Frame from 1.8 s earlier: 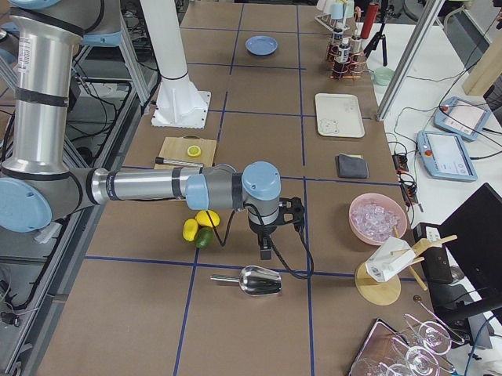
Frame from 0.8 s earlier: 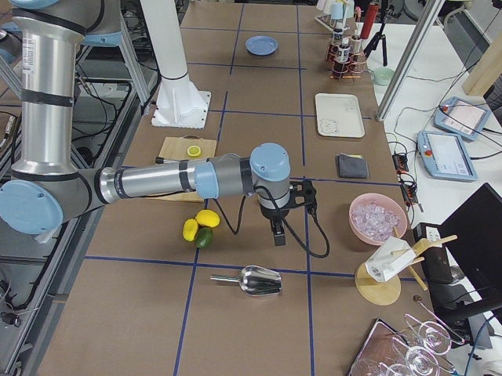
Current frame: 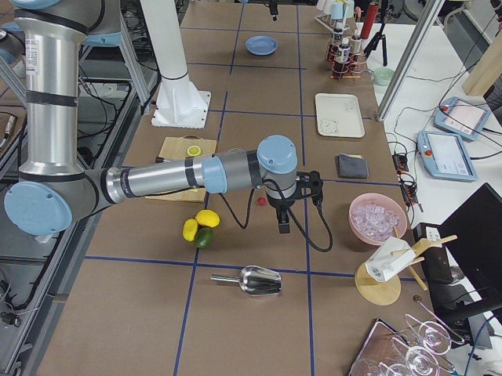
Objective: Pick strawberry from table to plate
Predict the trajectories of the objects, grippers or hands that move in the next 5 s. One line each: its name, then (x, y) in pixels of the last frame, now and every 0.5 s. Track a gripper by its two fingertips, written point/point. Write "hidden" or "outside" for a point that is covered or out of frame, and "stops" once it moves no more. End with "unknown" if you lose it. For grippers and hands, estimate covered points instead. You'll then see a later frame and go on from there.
blue plate: (261, 45) (261, 45) (261, 45) (260, 46) (260, 47) (263, 62) (268, 79) (272, 96) (270, 102) (266, 107) (264, 110)
robot's left gripper: (273, 18)/(272, 23) (267, 28)/(267, 34) (263, 35)/(263, 40) (261, 38)/(261, 41) (259, 39)/(259, 39) (266, 35)/(266, 35) (278, 57)/(278, 57) (266, 86)/(267, 86) (258, 96)/(258, 97) (257, 92)/(260, 96) (263, 74)/(268, 81)
robot's right gripper: (282, 201)/(284, 228) (282, 201)/(285, 228) (282, 201)/(285, 227) (282, 200)/(285, 227) (282, 199)/(285, 226) (282, 199)/(285, 226) (283, 199)/(285, 226) (282, 200)/(285, 226) (282, 199)/(285, 226) (282, 198)/(284, 224) (280, 185)/(281, 208)

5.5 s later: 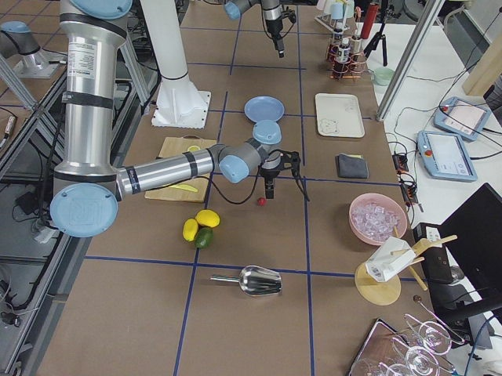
robot's left gripper: (276, 51)/(280, 59) (279, 47)/(282, 55) (279, 47)/(282, 54) (279, 47)/(282, 55) (279, 47)/(282, 55) (283, 42)/(286, 50) (292, 30)/(293, 39) (295, 18)/(293, 29) (291, 17)/(288, 26) stops
robot's right gripper: (269, 178)/(269, 198) (262, 190)/(261, 209) (263, 189)/(264, 207) (263, 190)/(263, 206) (263, 198)/(263, 205) (269, 175)/(269, 181) (279, 120)/(279, 125) (272, 94)/(271, 99) (269, 96)/(268, 100) (267, 103)/(266, 107) (266, 106)/(265, 111)

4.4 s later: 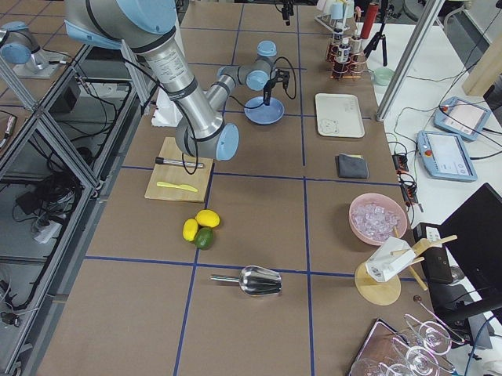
robot's left gripper: (289, 18)/(286, 27) (289, 19)/(286, 28) (289, 19)/(286, 28) (290, 18)/(287, 27) (292, 12)/(289, 21) outside/(291, 5) outside outside outside outside outside
robot's right gripper: (267, 102)/(266, 106) (266, 106)/(265, 110) (266, 106)/(265, 113) (272, 98)/(269, 111) (280, 93)/(280, 105) (292, 116)/(297, 131) (286, 173)/(296, 194) (268, 214)/(277, 239) (280, 230)/(291, 256) (287, 249)/(296, 276) (286, 244)/(292, 272)

